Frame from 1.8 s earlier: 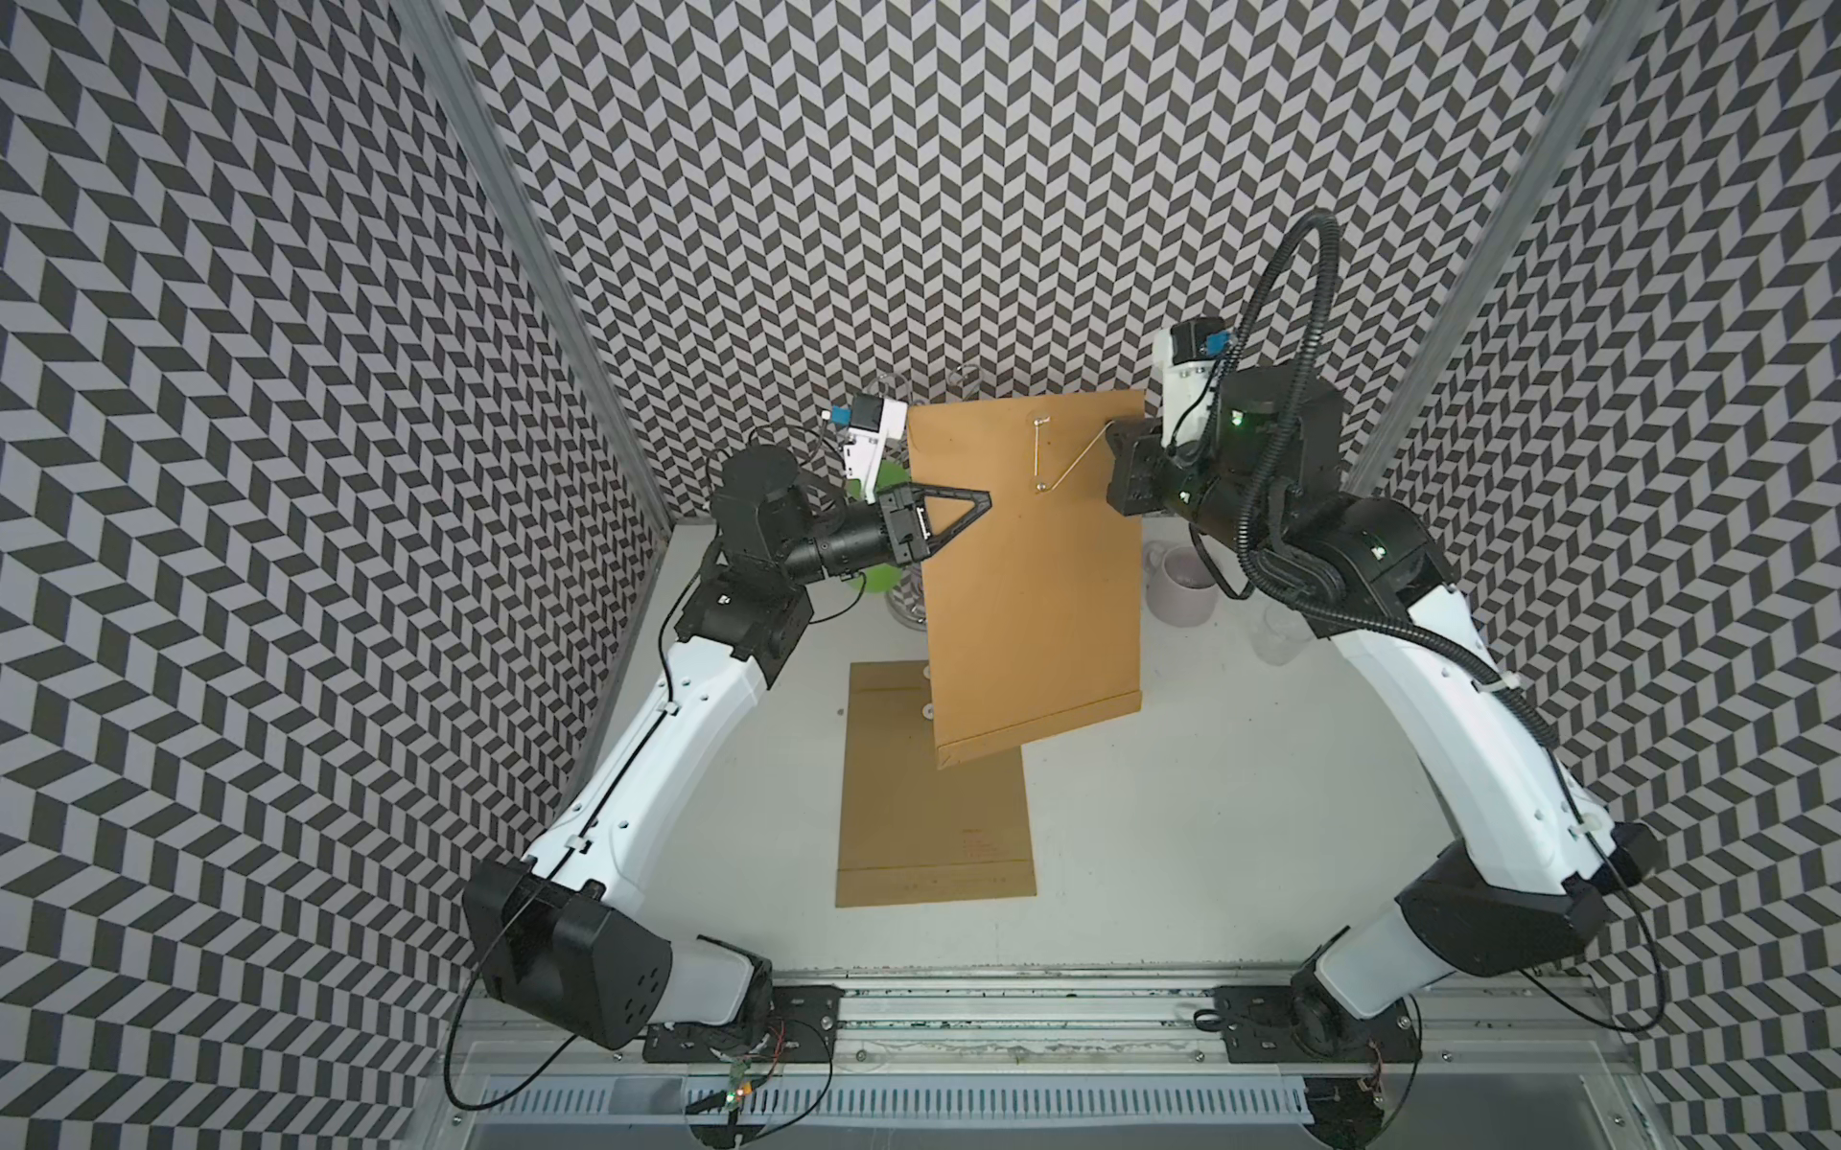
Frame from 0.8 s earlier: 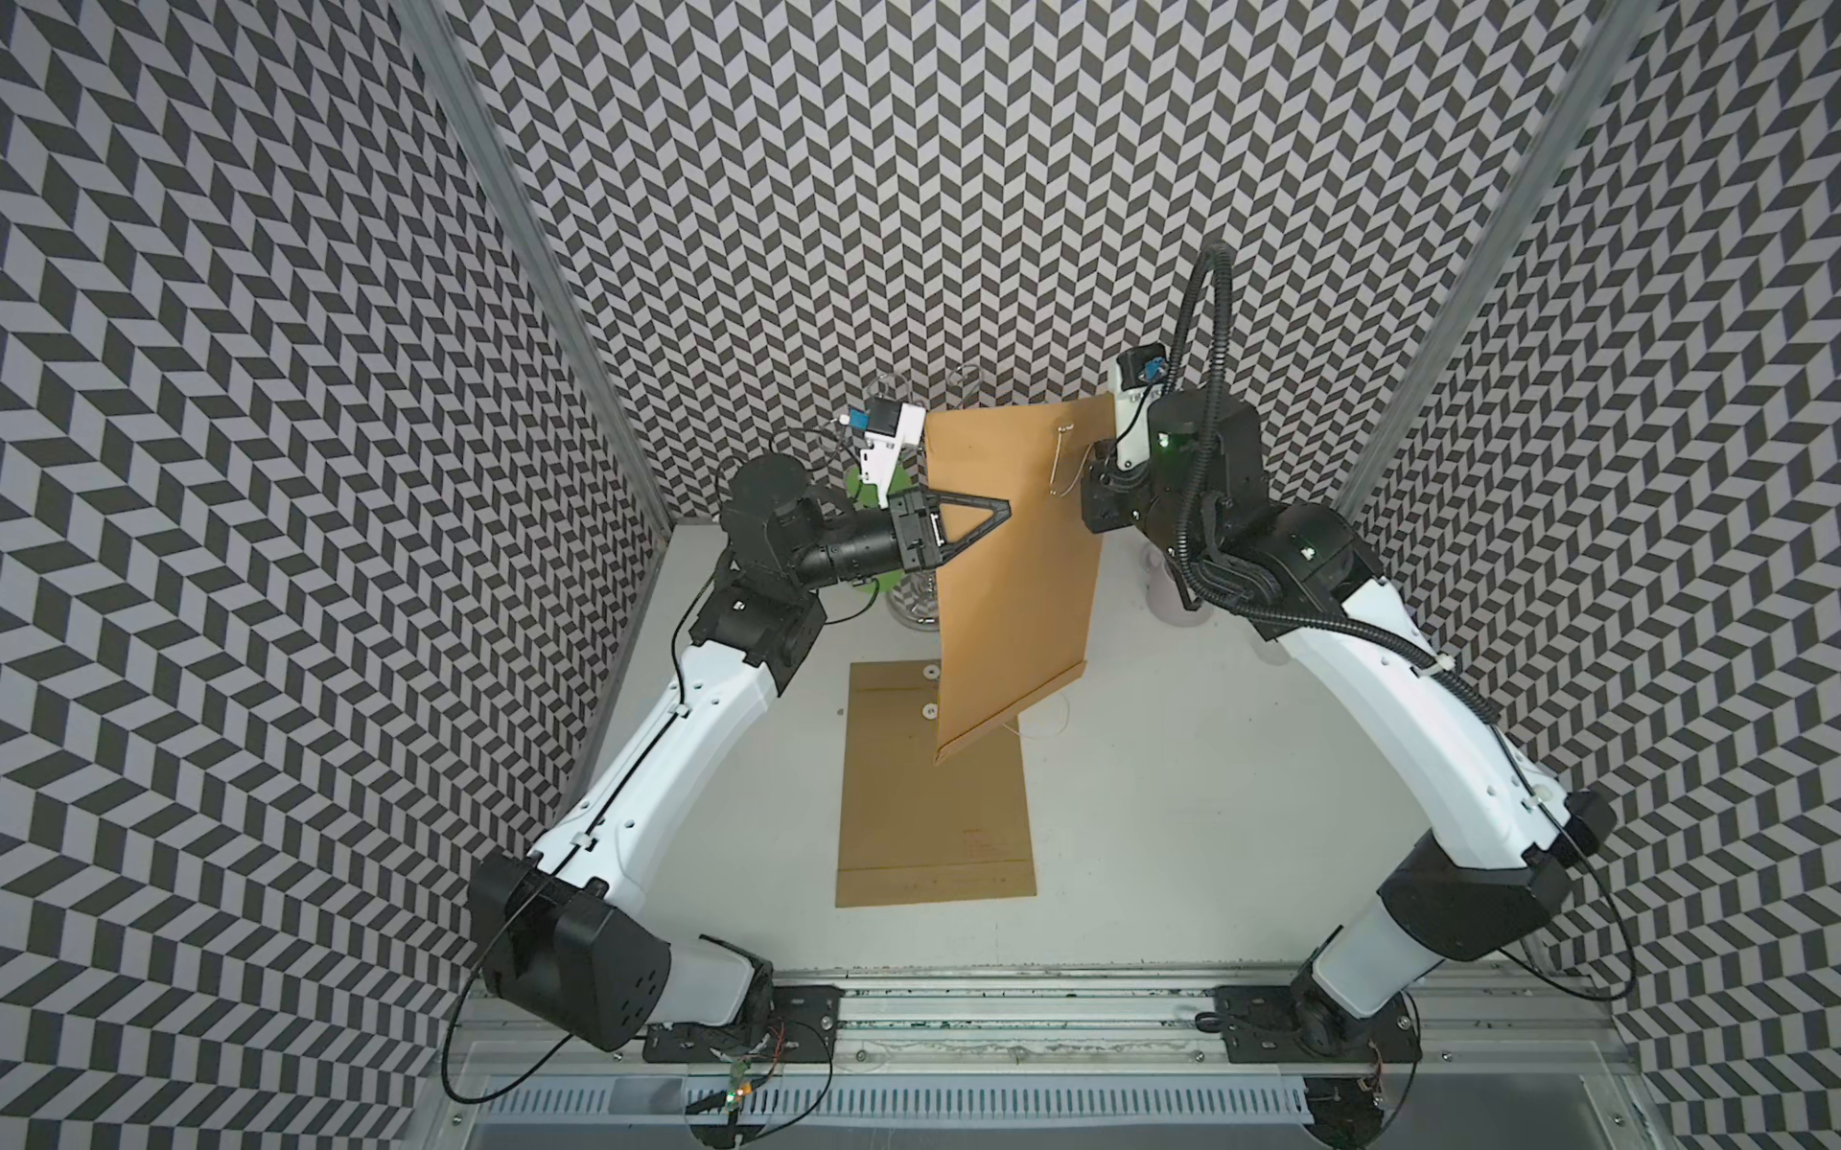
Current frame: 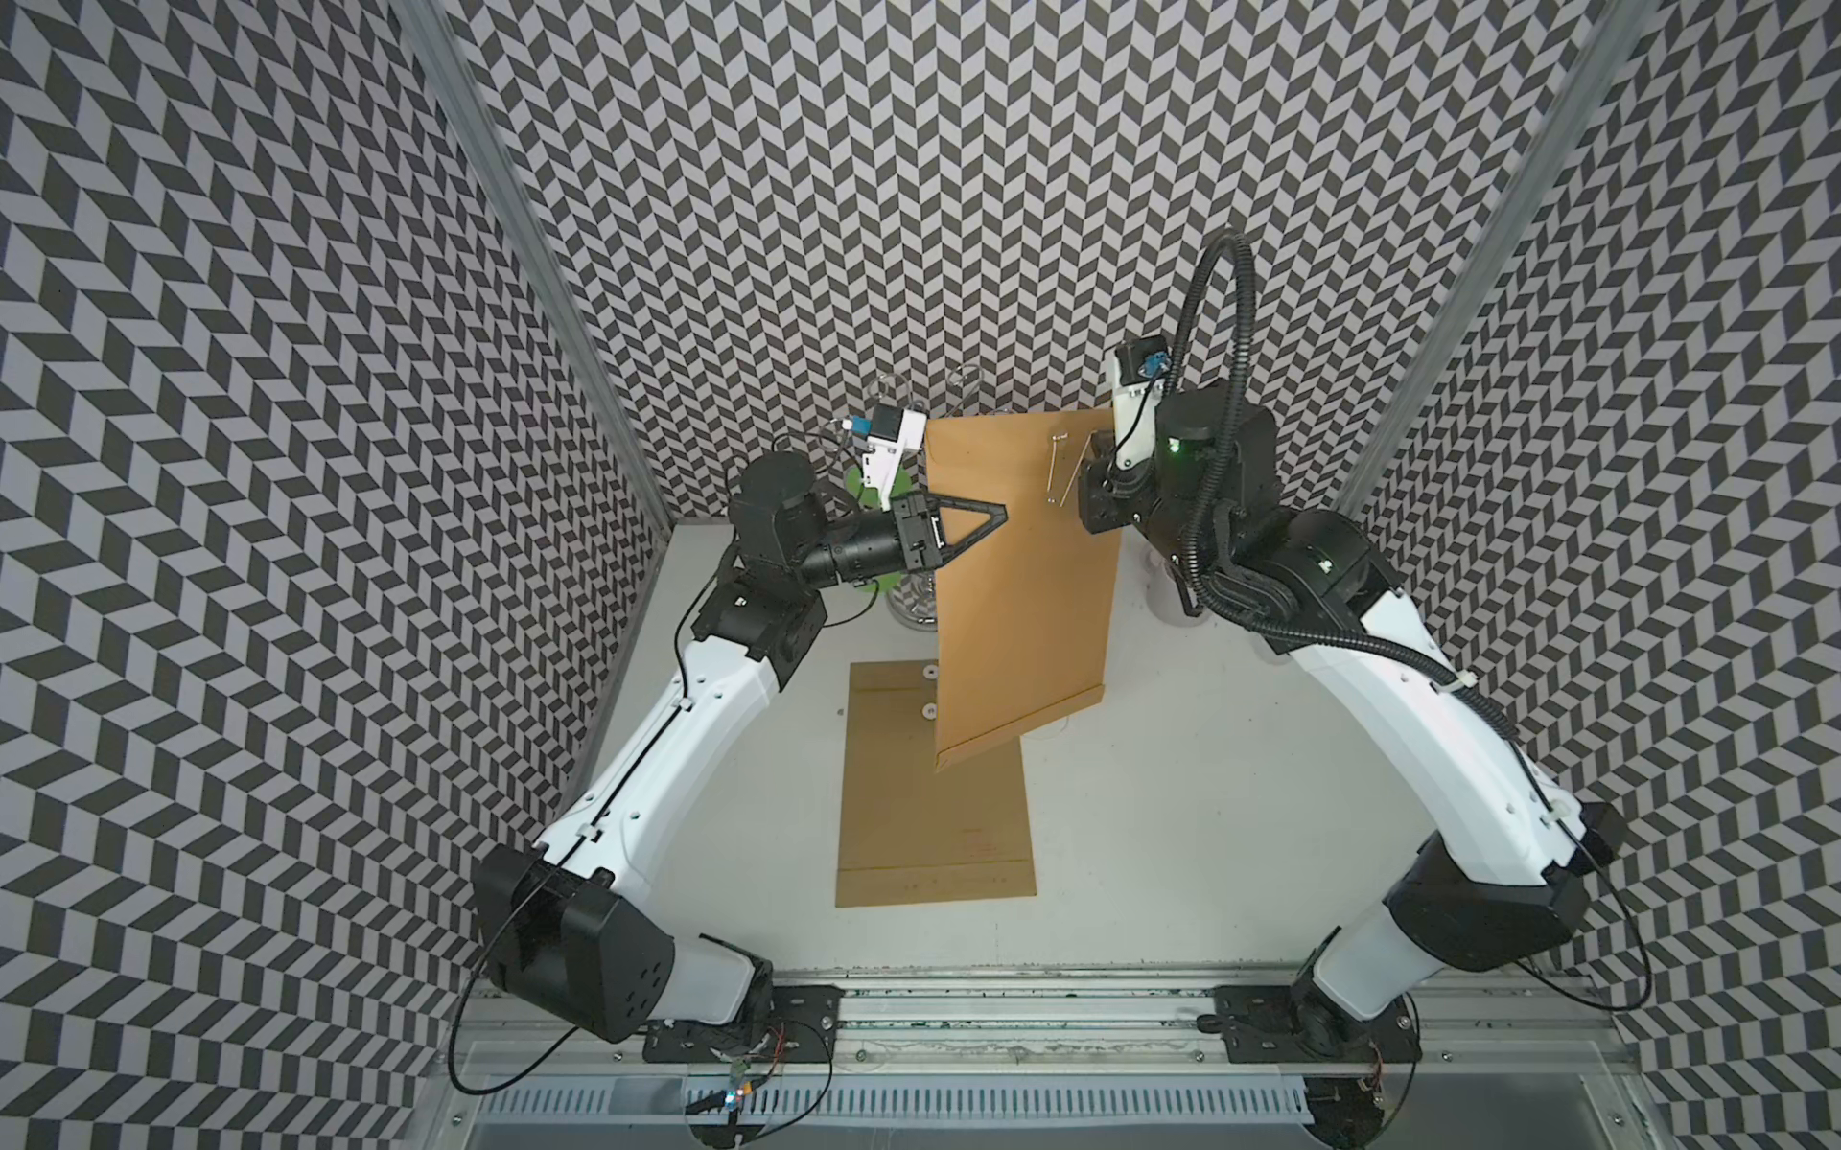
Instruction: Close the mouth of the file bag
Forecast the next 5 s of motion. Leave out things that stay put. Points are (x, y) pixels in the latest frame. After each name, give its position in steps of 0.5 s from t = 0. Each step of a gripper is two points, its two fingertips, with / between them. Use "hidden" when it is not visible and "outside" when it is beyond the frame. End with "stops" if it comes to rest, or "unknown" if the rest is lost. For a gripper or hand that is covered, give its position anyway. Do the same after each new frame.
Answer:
orange-brown file bag: (1021, 572) (1024, 581) (1027, 575) (1029, 574) (1040, 590) (1049, 599) (1049, 596) (1029, 577) (1015, 574) stops
robot's right gripper: (1093, 439)/(1097, 438) (1080, 446)/(1083, 445) (1105, 461)/(1108, 460) (1108, 447)/(1111, 446) (1098, 434)/(1101, 433) (1089, 427)/(1092, 426) (1040, 448)/(1043, 447) (1008, 478)/(1011, 477) (1000, 519)/(1003, 518) (1007, 550)/(1010, 549) (1017, 555)/(1019, 554)

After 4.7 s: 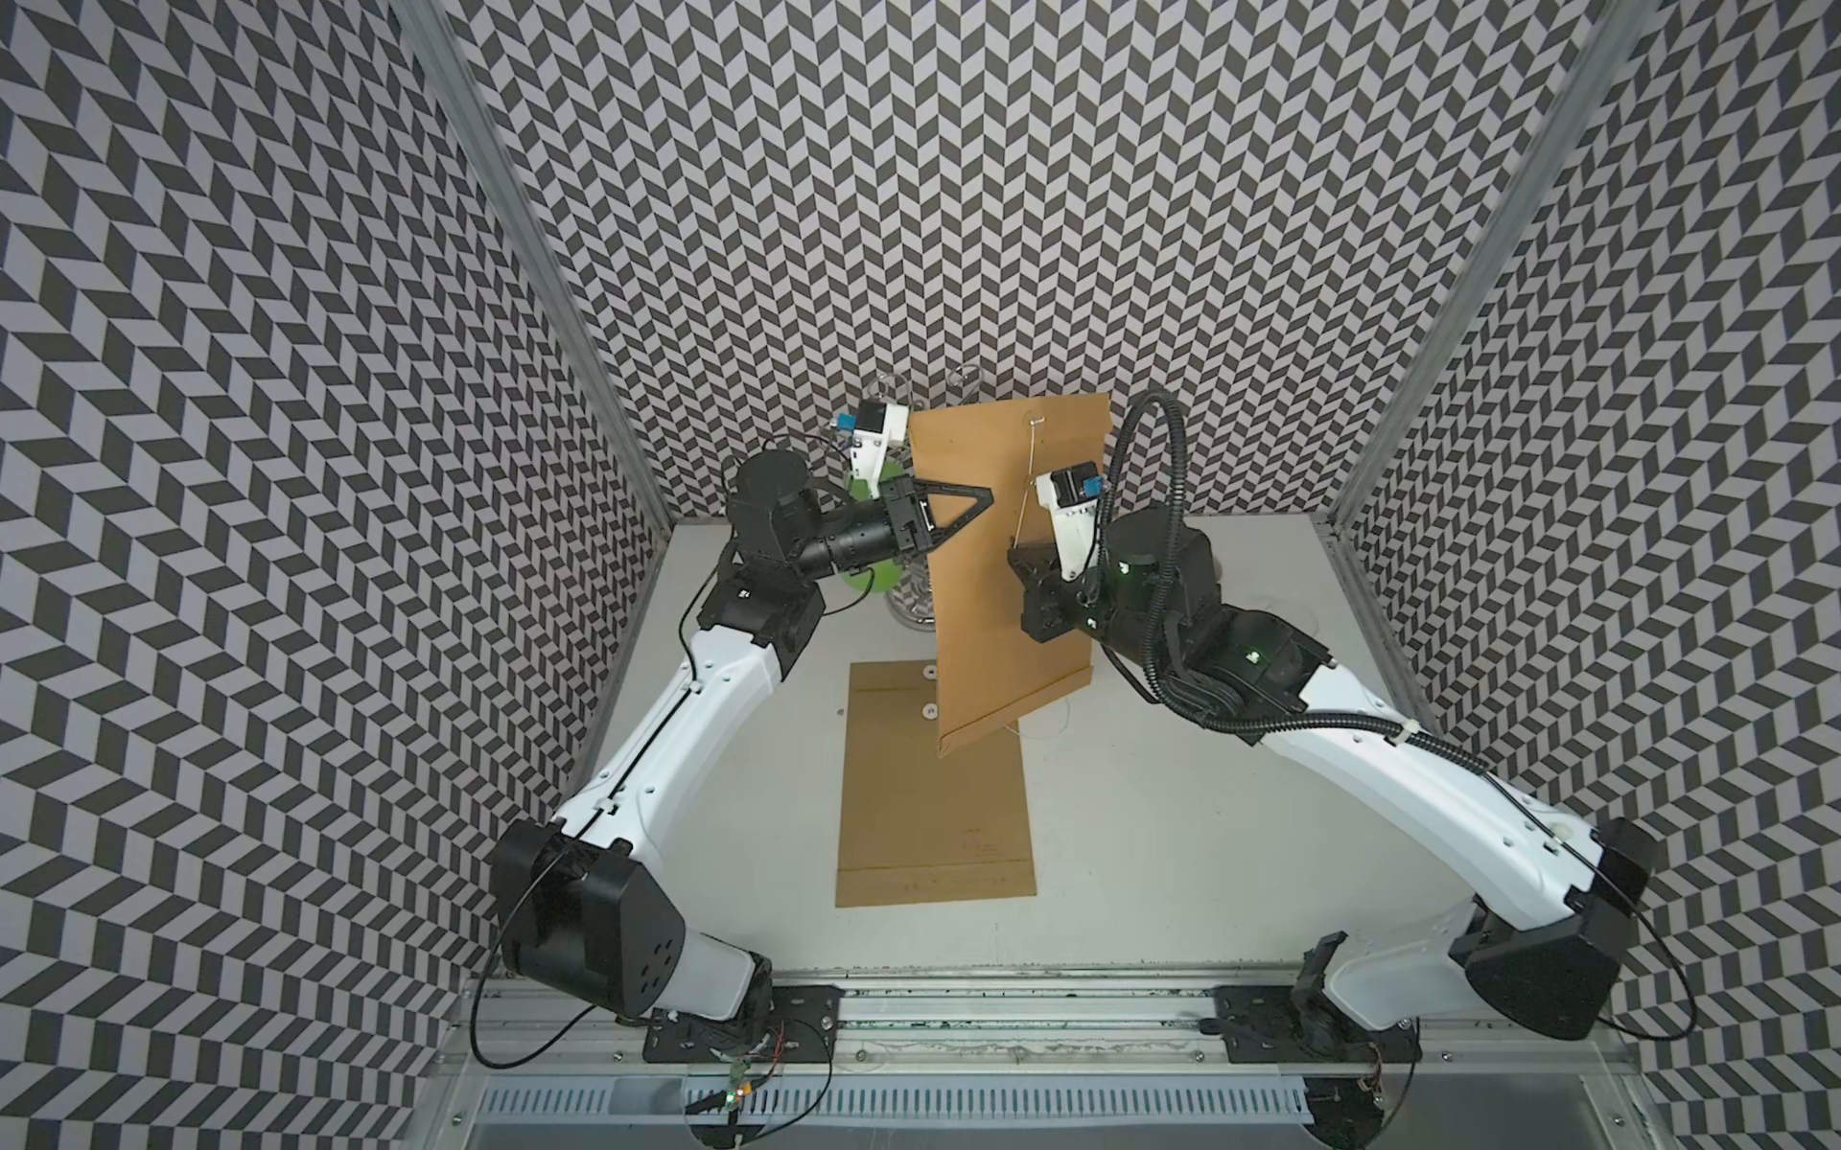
orange-brown file bag: (1013, 563) (1015, 563) (1020, 568) (1027, 578) (1024, 581) (1021, 581) (1025, 574) (1028, 566) (1101, 677) (1145, 760) (1141, 771)
robot's left gripper: (989, 496)/(990, 495) (990, 496)/(990, 495) (992, 501)/(993, 501) (991, 509)/(992, 509) (999, 518)/(1000, 518) (994, 516)/(995, 515) (971, 496)/(972, 495) (956, 448)/(957, 448) (1089, 638)/(1090, 638) (1106, 683)/(1123, 678) (1046, 679)/(1095, 677)
robot's right gripper: (1008, 556)/(1011, 555) (1037, 550)/(1039, 549) (1081, 510)/(1084, 509) (1088, 486)/(1091, 486) (1069, 480)/(1071, 480) (1069, 484)/(1072, 483) (1082, 522)/(1088, 521) (1089, 563)/(1126, 556) (1231, 460)/(1285, 471) (1185, 493)/(1235, 500) (1175, 504)/(1223, 511)

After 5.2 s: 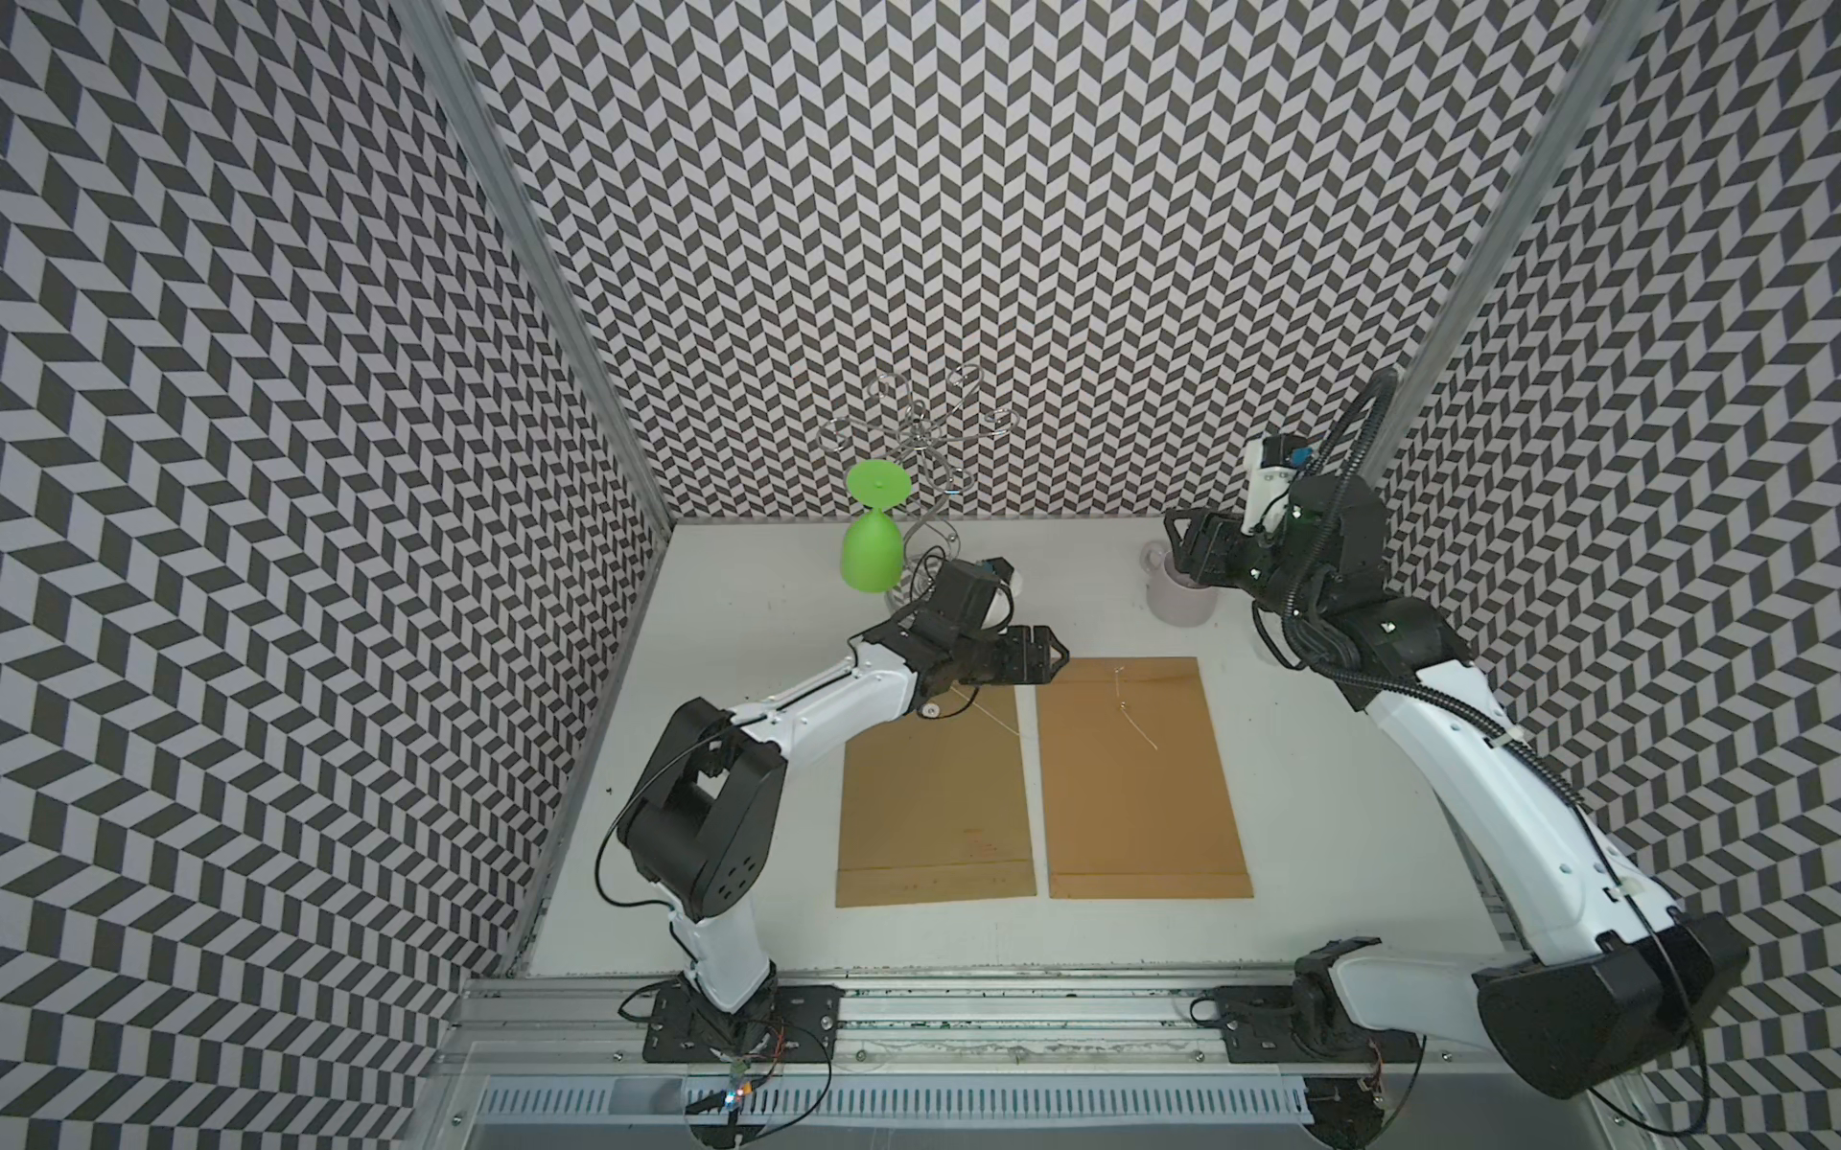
tan file bag with white buttons: (935, 782) (935, 782) (935, 782) (935, 781) (937, 779) (938, 776) (939, 775) (941, 771) (940, 744) stops
robot's left gripper: (1019, 660)/(1068, 658) (854, 662)/(885, 654) (862, 698)/(889, 686) (872, 694)/(898, 683) (874, 698)/(900, 686) (875, 768)/(897, 753) (878, 764)/(897, 750) (875, 761)/(896, 745) (814, 654)/(844, 633) (823, 642)/(841, 627) (836, 633)/(845, 630)
robot's right gripper: (1166, 516)/(1212, 523) (1063, 632)/(1092, 636) (1014, 666)/(1031, 685) (995, 678)/(1007, 701) (991, 664)/(1000, 687) (994, 656)/(999, 677) (998, 648)/(1001, 667) (996, 653)/(997, 655) (995, 598)/(996, 599) stops

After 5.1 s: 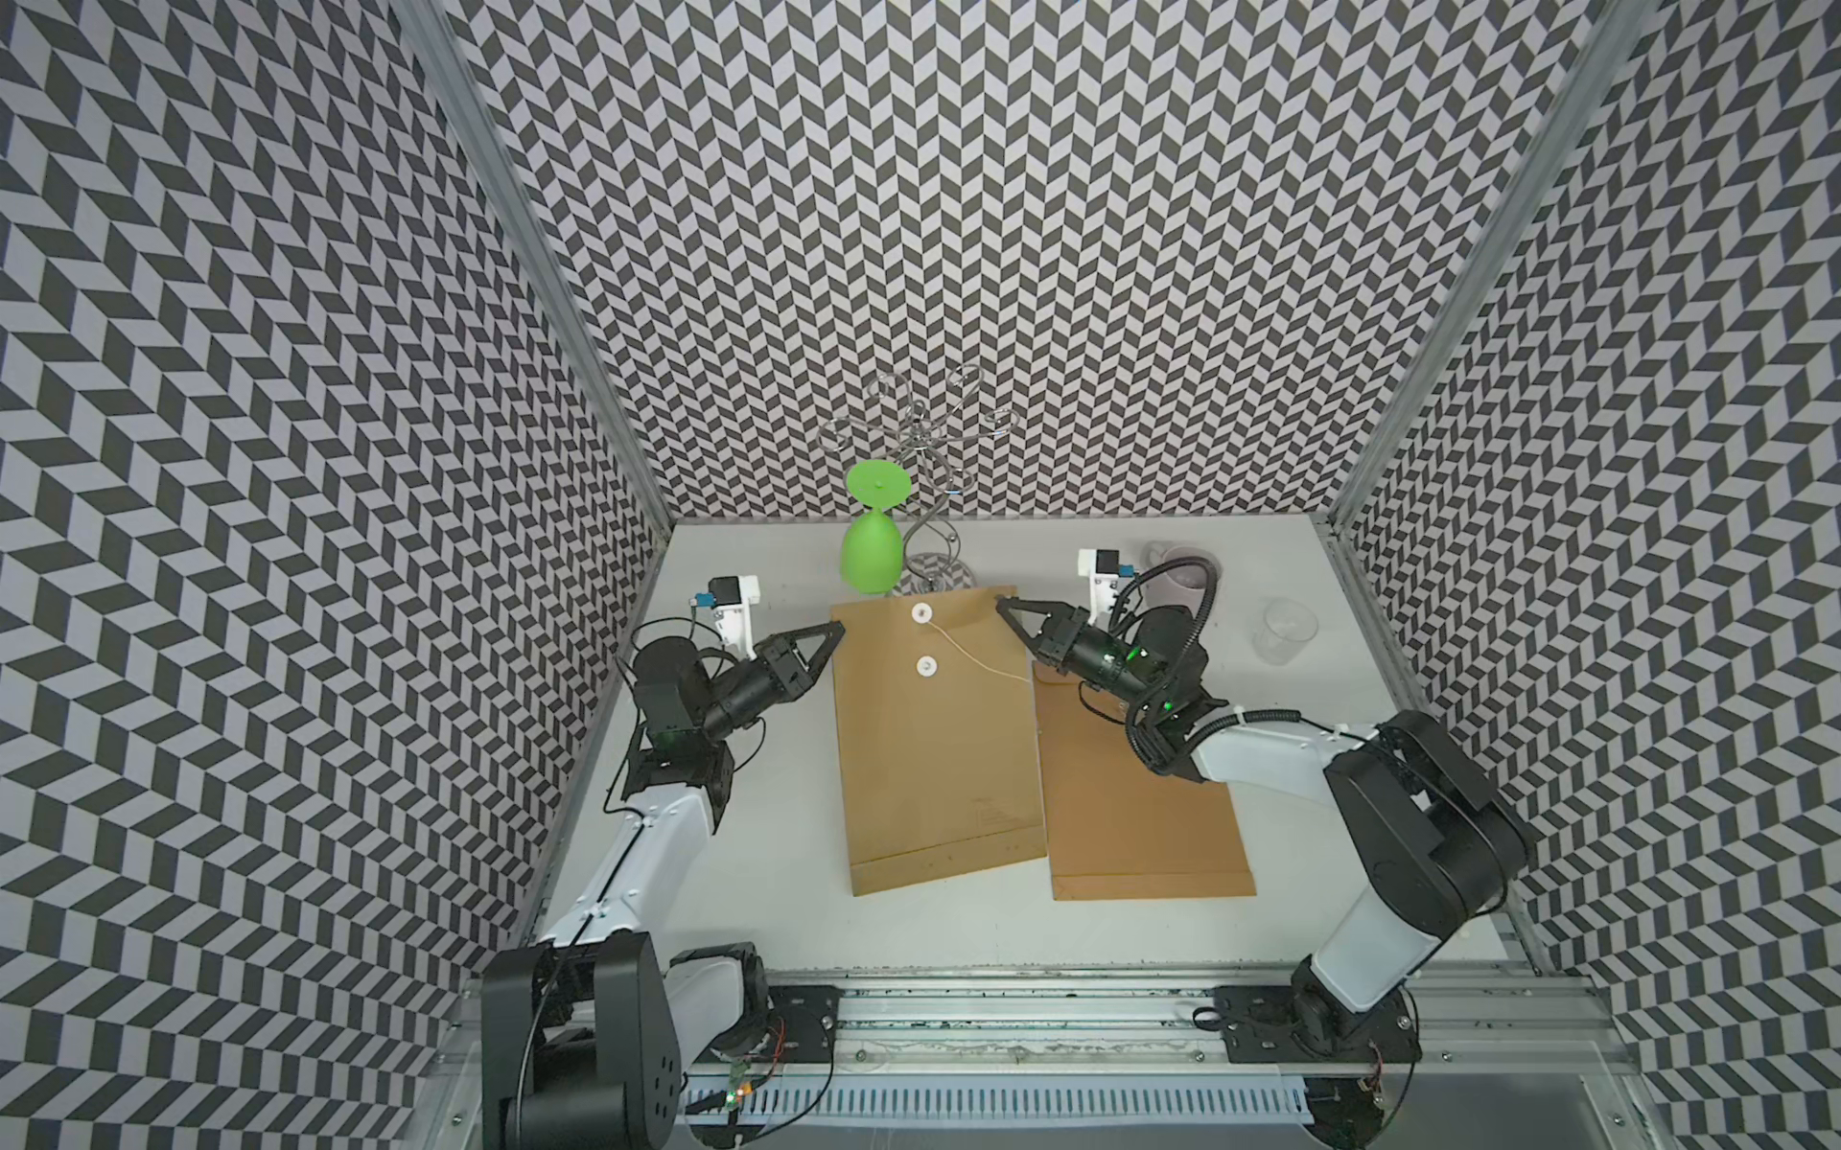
tan file bag with white buttons: (938, 736) (923, 713) (941, 658) (969, 644) (988, 623) (1003, 602) (994, 566) (994, 536) (1011, 546) (1022, 569) (1009, 563)
robot's left gripper: (837, 631)/(844, 629) (841, 599)/(842, 598) (892, 562)/(893, 563) (913, 533)/(914, 534) (909, 520)/(917, 532) (938, 566)/(941, 584) (935, 559)/(935, 561) (920, 494)/(920, 496) (954, 522)/(954, 524) stops
robot's right gripper: (996, 606)/(996, 606) (1029, 593)/(1034, 598) (1047, 569)/(1068, 552) (1070, 576)/(1069, 562) (1085, 555)/(1084, 554) (1114, 493)/(1113, 491) (1111, 487)/(1097, 475) (1151, 548)/(1150, 523) (1103, 550)/(1100, 543) (1106, 578)/(1105, 576) (1102, 579)/(1099, 576)

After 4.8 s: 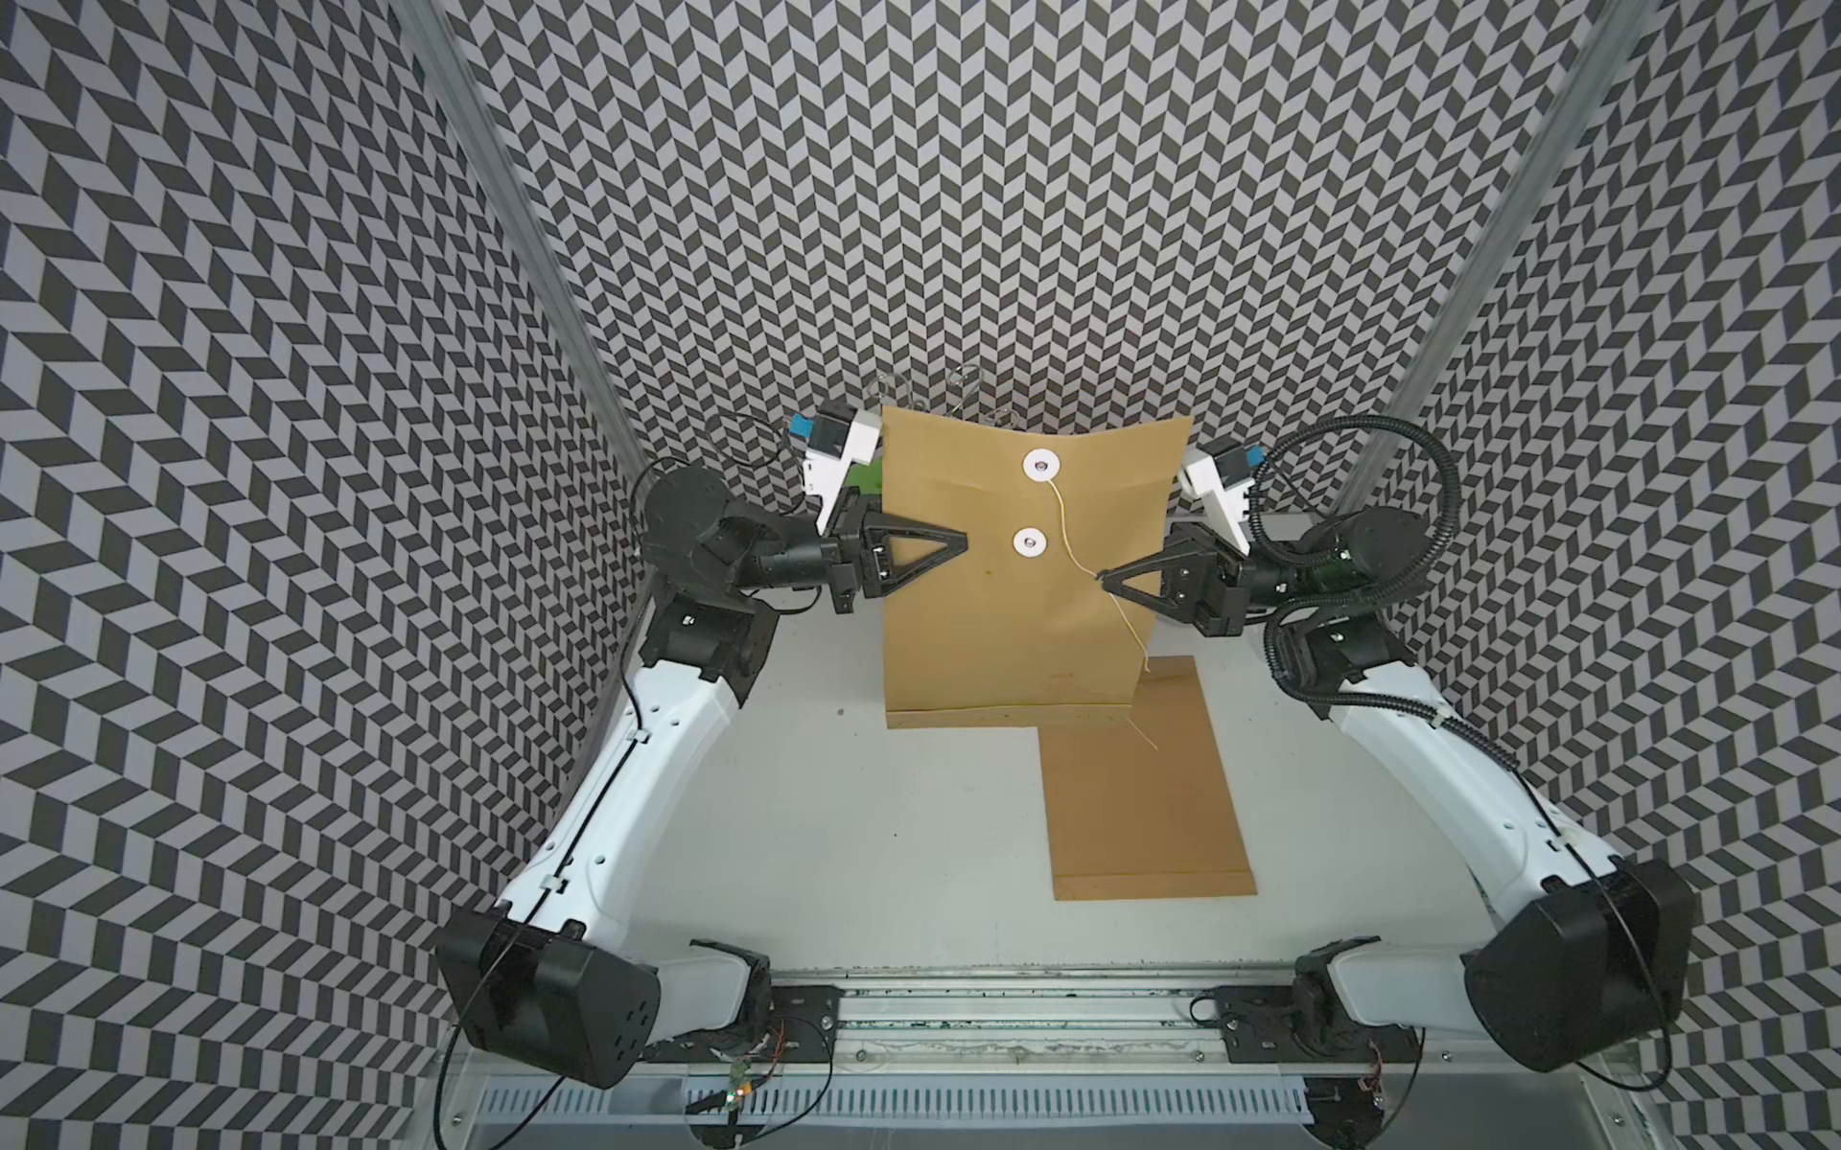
tan file bag with white buttons: (1024, 572) (987, 549) (964, 515) (965, 513) (966, 512) (965, 512) (962, 510) (955, 489) (949, 497) (949, 497) (969, 508)
robot's left gripper: (967, 534)/(966, 541) (923, 498)/(924, 499) (905, 467)/(906, 468) (909, 462)/(910, 463) (912, 466)/(913, 467) (915, 467)/(915, 468) (911, 460)/(912, 461) (902, 452)/(903, 452) (901, 452)/(903, 453) (904, 455)/(905, 456) (918, 461)/(919, 462)
robot's right gripper: (1102, 580)/(1101, 579) (1110, 583)/(1095, 563) (1117, 559)/(1128, 535) (1070, 597)/(1096, 575) (1071, 590)/(1095, 570) (1070, 592)/(1080, 584) (1077, 587)/(1080, 585) (1038, 614)/(1040, 612) (998, 645)/(999, 643) (944, 675)/(945, 672) (903, 689)/(905, 687)

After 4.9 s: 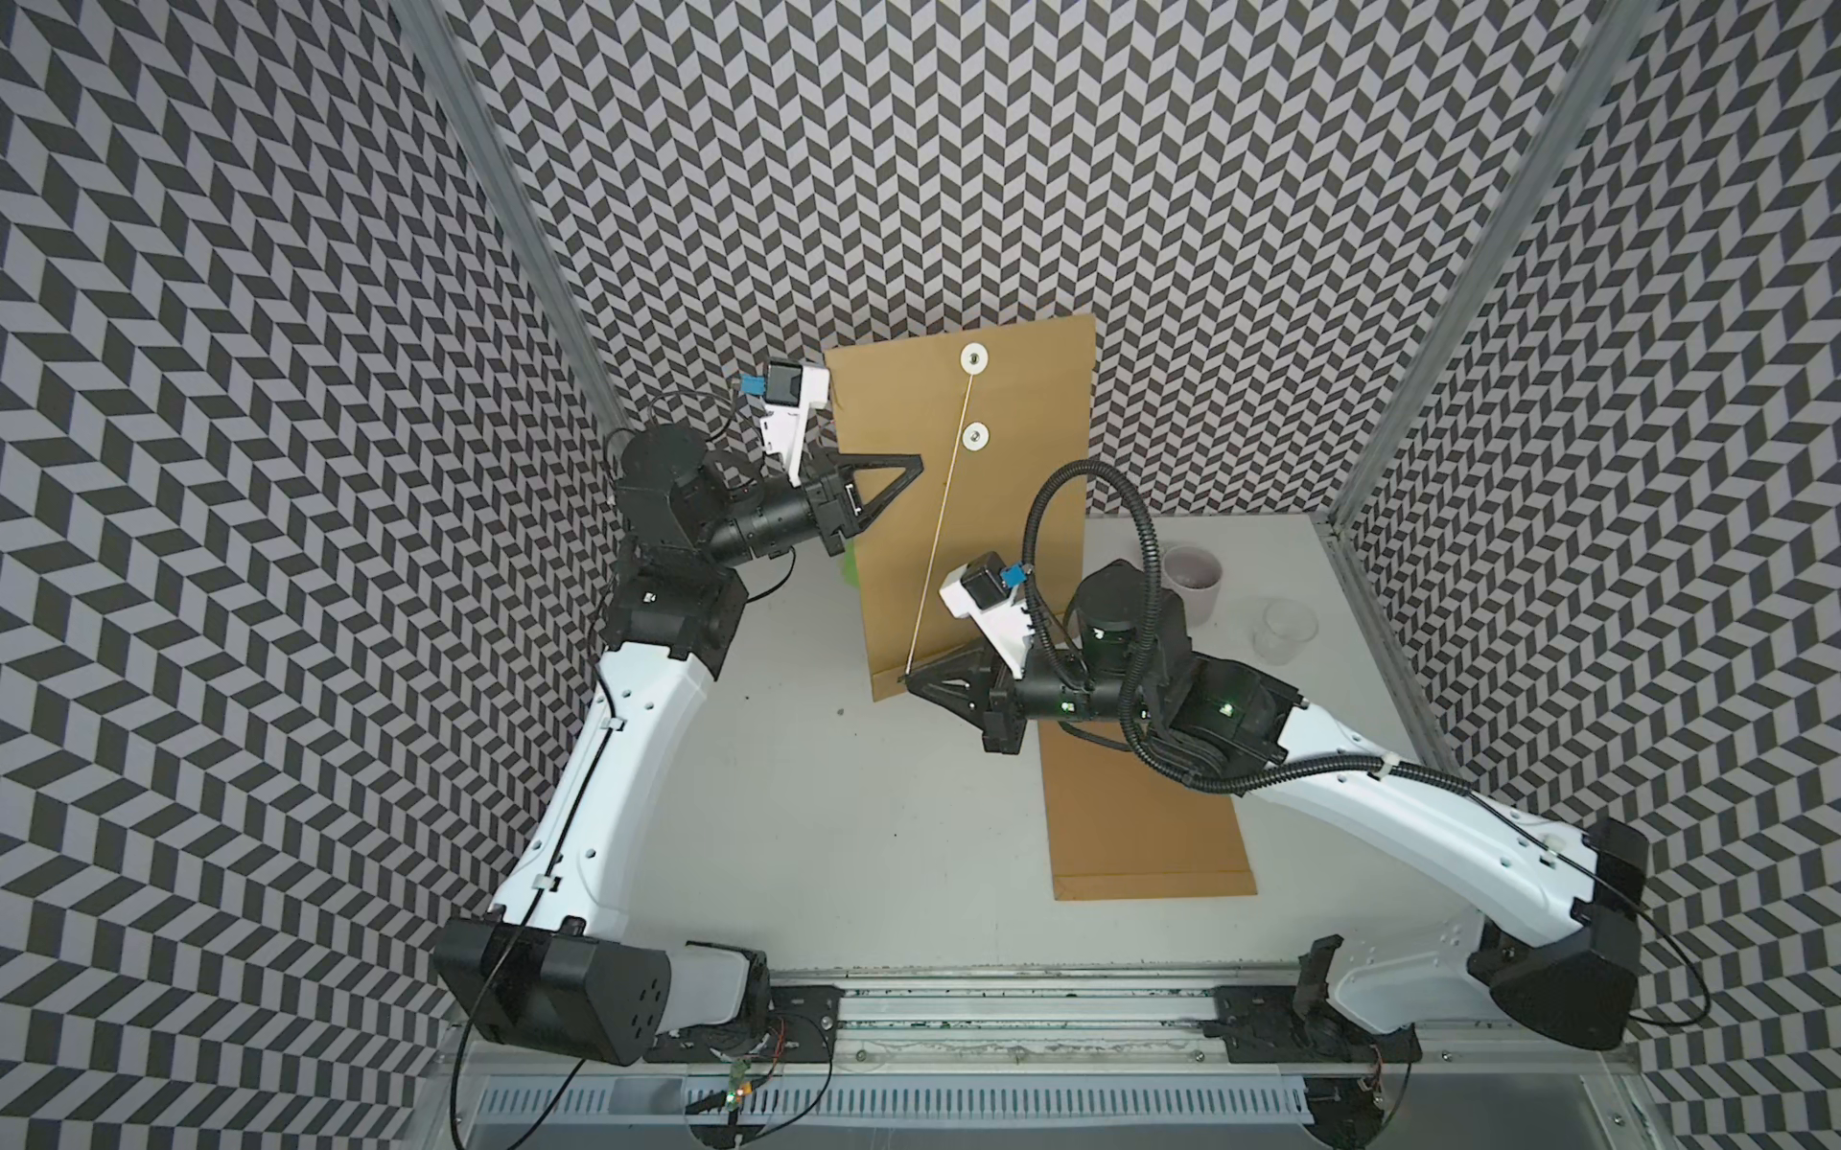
tan file bag with white buttons: (967, 506) (981, 515) (989, 520) (984, 526) (978, 532) (978, 544) (982, 552) (987, 554) stops
robot's left gripper: (916, 460)/(918, 461) (928, 470)/(929, 471) (936, 481)/(937, 482) (939, 483)/(940, 484) (929, 477)/(930, 478) (941, 498)/(942, 498) (942, 500)/(943, 500) (944, 502)/(945, 502) (953, 507)/(954, 507) stops
robot's right gripper: (907, 686)/(908, 683) (906, 683)/(907, 681) (951, 632)/(953, 630) (977, 614)/(979, 613) (976, 606)/(977, 604) (921, 636)/(923, 634) (902, 656)/(903, 654) (938, 633)/(939, 632) (982, 602)/(983, 601) (1019, 580)/(1020, 579) (1049, 563)/(1051, 562)

